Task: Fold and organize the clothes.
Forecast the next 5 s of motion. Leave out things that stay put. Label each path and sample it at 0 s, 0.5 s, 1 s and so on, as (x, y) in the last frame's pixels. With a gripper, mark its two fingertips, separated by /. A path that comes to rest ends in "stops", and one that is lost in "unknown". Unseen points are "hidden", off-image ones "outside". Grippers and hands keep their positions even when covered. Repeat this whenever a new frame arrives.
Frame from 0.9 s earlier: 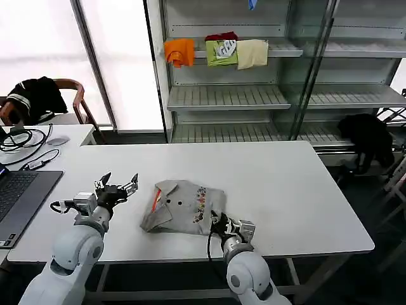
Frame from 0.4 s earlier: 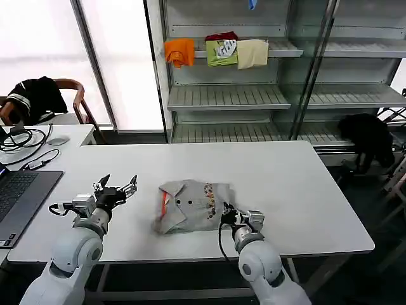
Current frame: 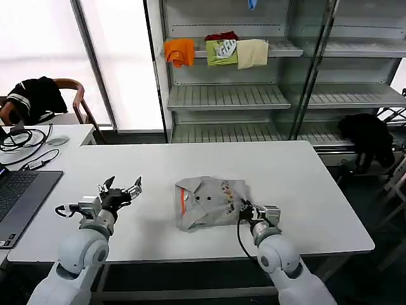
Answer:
folded gray shirt: (212, 203) (220, 201) stops
robot's left gripper: (115, 175)/(137, 175) (119, 177)/(142, 178) (108, 172)/(132, 171) (108, 178)/(131, 177) (110, 183)/(133, 182) (110, 186)/(133, 185) (113, 184)/(136, 183) (122, 186)/(146, 184) (133, 192)/(157, 190) (133, 193)/(157, 191) (126, 191)/(150, 189)
robot's right gripper: (240, 197)/(240, 197) (245, 195)/(265, 194) (240, 174)/(262, 171) (216, 172)/(237, 170) (210, 179)/(230, 178) (207, 181)/(227, 181) (223, 167)/(245, 167) (264, 172)/(288, 172) (286, 184)/(311, 185) (292, 188)/(318, 189) (293, 189)/(319, 191)

